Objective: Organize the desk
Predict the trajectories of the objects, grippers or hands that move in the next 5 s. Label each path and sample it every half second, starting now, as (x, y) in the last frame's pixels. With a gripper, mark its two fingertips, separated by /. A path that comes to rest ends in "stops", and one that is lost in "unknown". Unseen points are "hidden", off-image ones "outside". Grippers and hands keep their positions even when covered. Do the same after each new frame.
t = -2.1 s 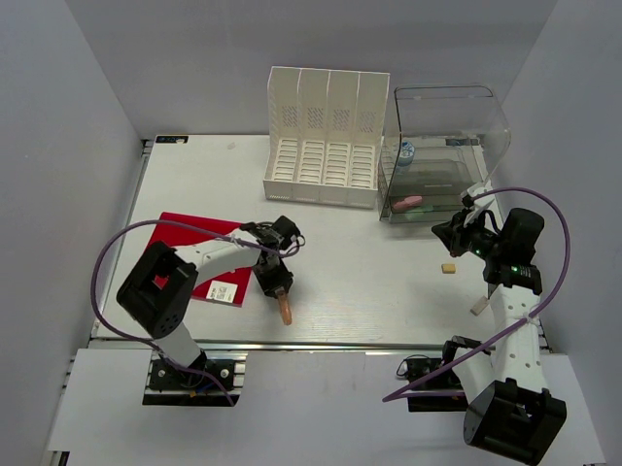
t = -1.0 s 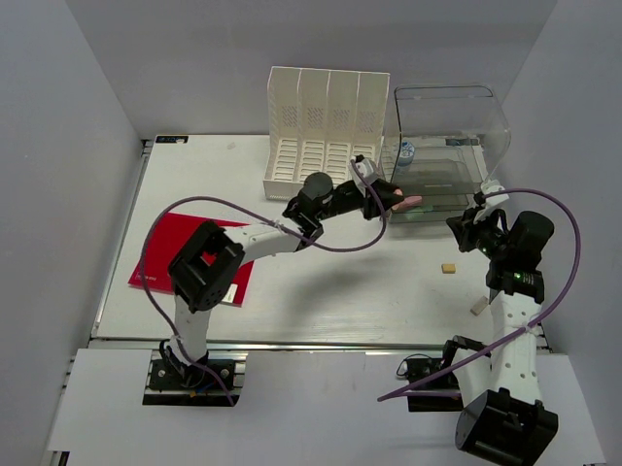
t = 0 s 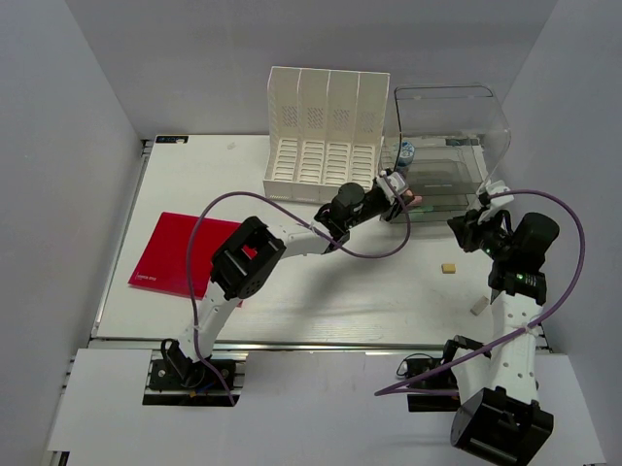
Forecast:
robot's left gripper: (408, 188)/(414, 197) (409, 189)/(409, 189) (343, 199)/(343, 199) (305, 216)/(323, 229) (298, 213)/(321, 230) (297, 212)/(320, 230) (297, 212)/(320, 230) (297, 212)/(320, 230) (296, 211)/(320, 229) (293, 210)/(319, 231) (298, 225)/(321, 249)
robot's right gripper: (449, 219)/(453, 217) (434, 231)/(435, 231) (416, 242)/(416, 242) (403, 216)/(403, 216) (382, 201)/(382, 201) (384, 191)/(384, 191) (388, 198)/(388, 198) (394, 202)/(394, 202) (388, 207)/(388, 207) (405, 238)/(415, 225) (417, 244)/(444, 228)

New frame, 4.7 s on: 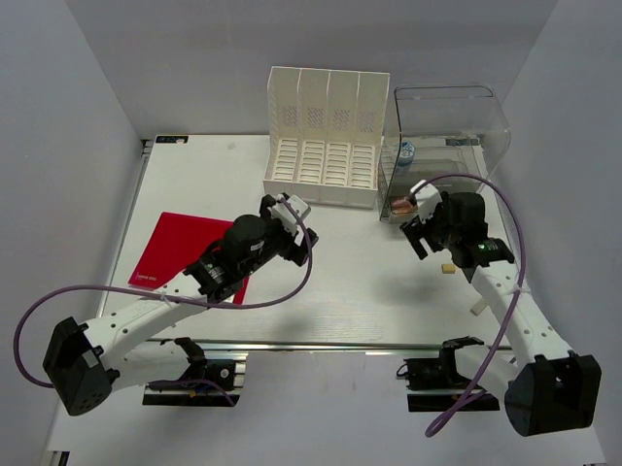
clear drawer with pink and green highlighters: (429, 198) (429, 198) (429, 195) (429, 193) (429, 188) stops
robot's left gripper: (292, 215)/(317, 236) (300, 229)/(322, 253) (316, 244)/(316, 244) (305, 230)/(321, 251) (303, 232)/(320, 253) (303, 233)/(320, 254) (312, 244)/(312, 244) (310, 237)/(317, 247) (310, 237)/(319, 250) (313, 241)/(323, 255) (313, 241)/(323, 256)
robot's right gripper: (412, 240)/(436, 220) (433, 243)/(437, 240) (413, 260)/(413, 260) (419, 223)/(419, 223) (421, 206)/(421, 206) (422, 203)/(423, 202) (423, 192)/(424, 192) (420, 219)/(427, 219) (422, 226)/(425, 227) (424, 215)/(427, 219) (425, 208)/(427, 213)

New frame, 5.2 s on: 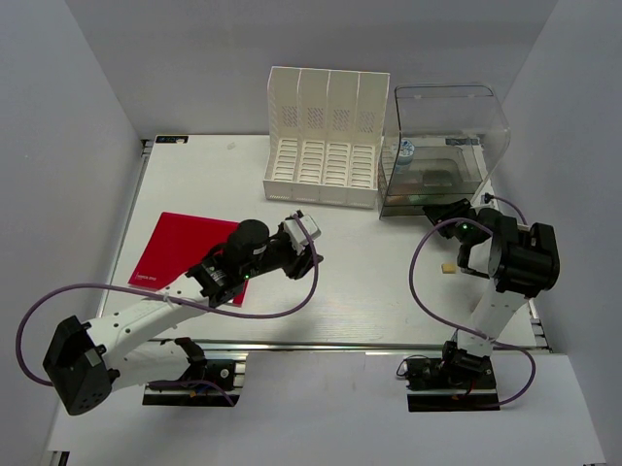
clear smoky drawer: (425, 196) (425, 194) (425, 204) (426, 214) stops
robot's right gripper: (426, 207)/(428, 211) (427, 204)/(427, 206) (429, 210)/(429, 211) (428, 222)/(431, 227) (429, 214)/(430, 214) (446, 254)/(461, 233) (449, 271)/(455, 253) (447, 276)/(452, 255) (439, 265)/(439, 263) (419, 206)/(422, 202) (413, 209)/(425, 197)

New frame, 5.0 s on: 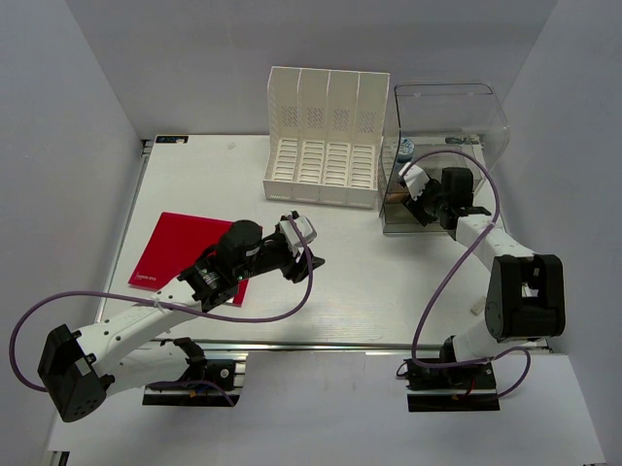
robot's left gripper: (313, 240)/(325, 260) (321, 252)/(321, 252) (353, 280)/(355, 286) (395, 284)/(400, 295) (343, 281)/(351, 305) (335, 277)/(342, 305) (334, 277)/(341, 306) (334, 278)/(341, 306) (333, 279)/(340, 307) (331, 276)/(340, 305) (330, 273)/(339, 302)
robot's right gripper: (413, 210)/(424, 197) (419, 214)/(419, 214) (435, 236)/(436, 235) (450, 238)/(469, 237) (448, 271)/(477, 259) (454, 295)/(481, 290) (466, 312)/(497, 307) (462, 312)/(488, 310) (463, 306)/(488, 307) (471, 308)/(489, 307) (471, 305)/(489, 303)

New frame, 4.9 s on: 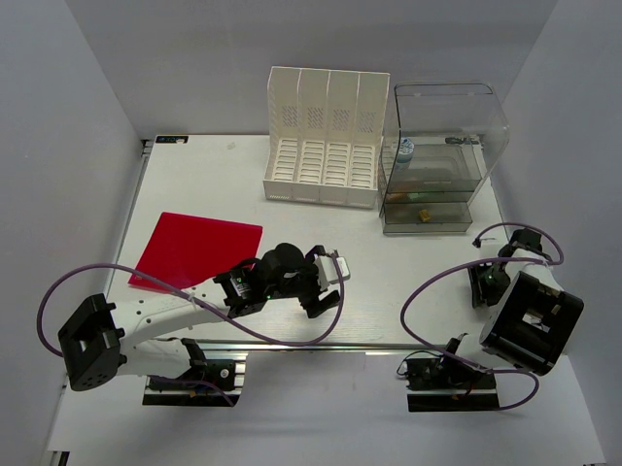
white eraser: (481, 305) (480, 301) (479, 300) (479, 300) (480, 301) (481, 303) (482, 305) (481, 306) (472, 294) (438, 251) (404, 209)
robot's right gripper: (473, 306)/(487, 305) (469, 298)/(486, 296) (465, 293)/(478, 290) (466, 292)/(479, 289) (474, 289)/(486, 286) (476, 289)/(490, 284) (467, 300)/(483, 293) (469, 306)/(478, 303) (469, 304)/(474, 301) (431, 238)/(434, 234) (401, 213)/(404, 208)

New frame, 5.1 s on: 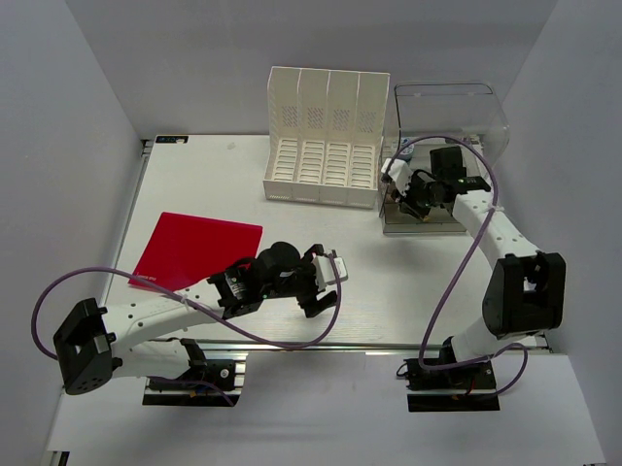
white eraser: (398, 202) (396, 209) (395, 215) hidden hidden hidden hidden hidden hidden hidden hidden
clear smoky drawer: (426, 215) (426, 215) (426, 215) (426, 215) (426, 205) (425, 195) stops
robot's left gripper: (330, 272)/(338, 301) (329, 272)/(338, 301) (329, 271)/(338, 301) (330, 272)/(338, 302) (330, 272)/(338, 302) (330, 272)/(338, 302) (330, 271)/(339, 302) (306, 255)/(332, 271) (252, 257)/(273, 243) (213, 284)/(233, 259) (198, 307)/(215, 281)
robot's right gripper: (401, 209)/(403, 204) (402, 211)/(405, 205) (402, 210)/(402, 210) (409, 244)/(409, 244) (417, 219)/(417, 219) (416, 211)/(416, 211) (409, 220)/(409, 219) (381, 230)/(386, 224) (376, 255)/(391, 240) (381, 250)/(399, 233) (382, 250)/(400, 233)

